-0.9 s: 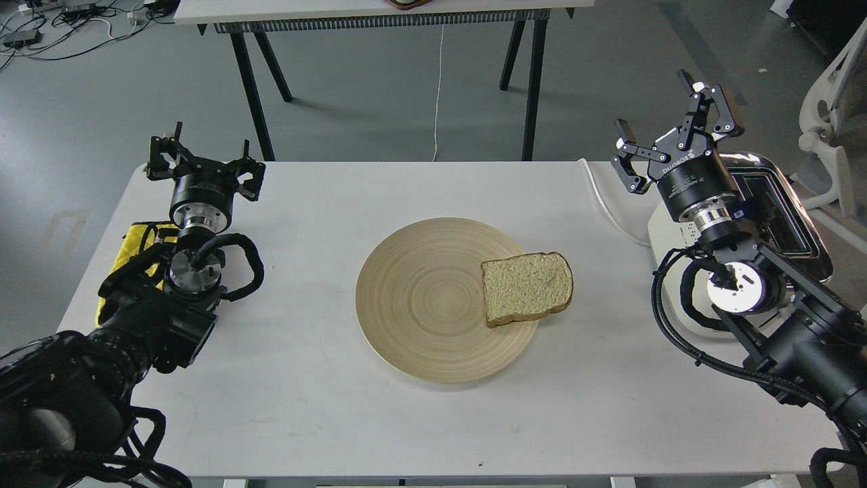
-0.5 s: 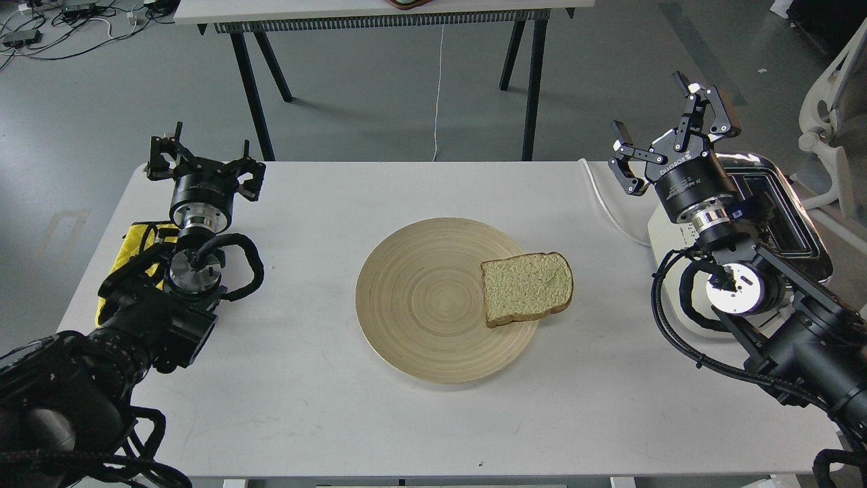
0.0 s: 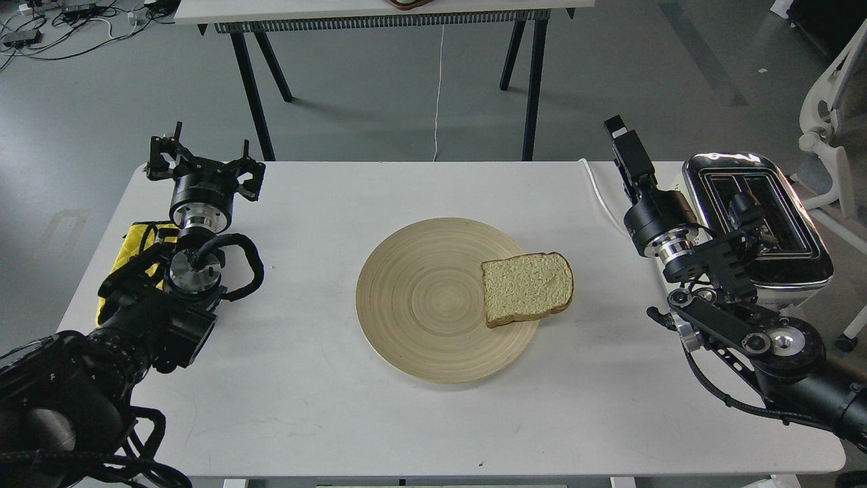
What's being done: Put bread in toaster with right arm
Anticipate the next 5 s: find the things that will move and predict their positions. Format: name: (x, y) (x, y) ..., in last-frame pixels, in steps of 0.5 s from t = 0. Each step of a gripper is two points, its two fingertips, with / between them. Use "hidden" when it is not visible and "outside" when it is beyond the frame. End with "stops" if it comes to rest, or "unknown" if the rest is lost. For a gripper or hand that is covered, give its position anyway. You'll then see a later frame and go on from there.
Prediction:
slice of bread: (527, 287) (527, 287) (527, 287) (534, 275) (682, 140) (798, 122) (797, 175) (788, 186) (780, 196) (765, 204) (751, 209)
robot's right gripper: (608, 132)/(619, 165) (593, 253)/(613, 279) (558, 285)/(559, 287) (572, 270)/(572, 270) (671, 141)/(671, 141) outside (827, 161)/(827, 161) (840, 157)/(840, 157) (852, 178)/(852, 178) (785, 191)/(818, 209) (820, 73)/(836, 106)

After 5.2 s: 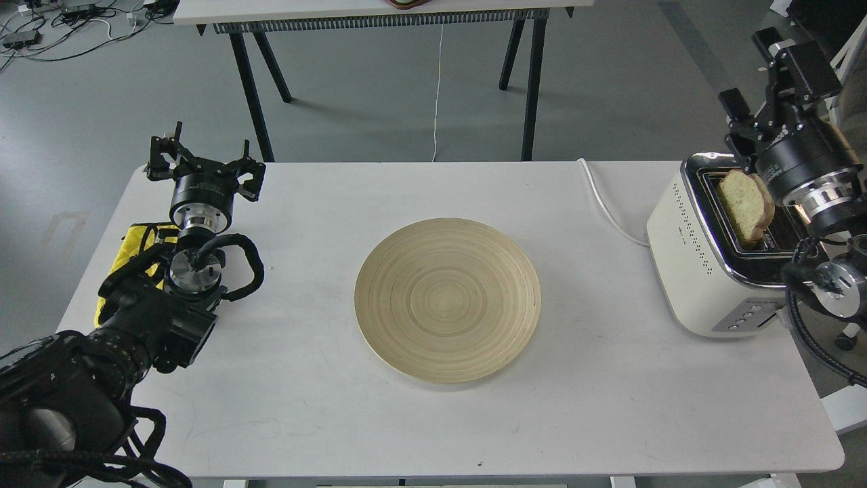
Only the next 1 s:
robot's right gripper: (781, 41)/(755, 95) (622, 115)/(576, 161) (634, 131)/(586, 171)

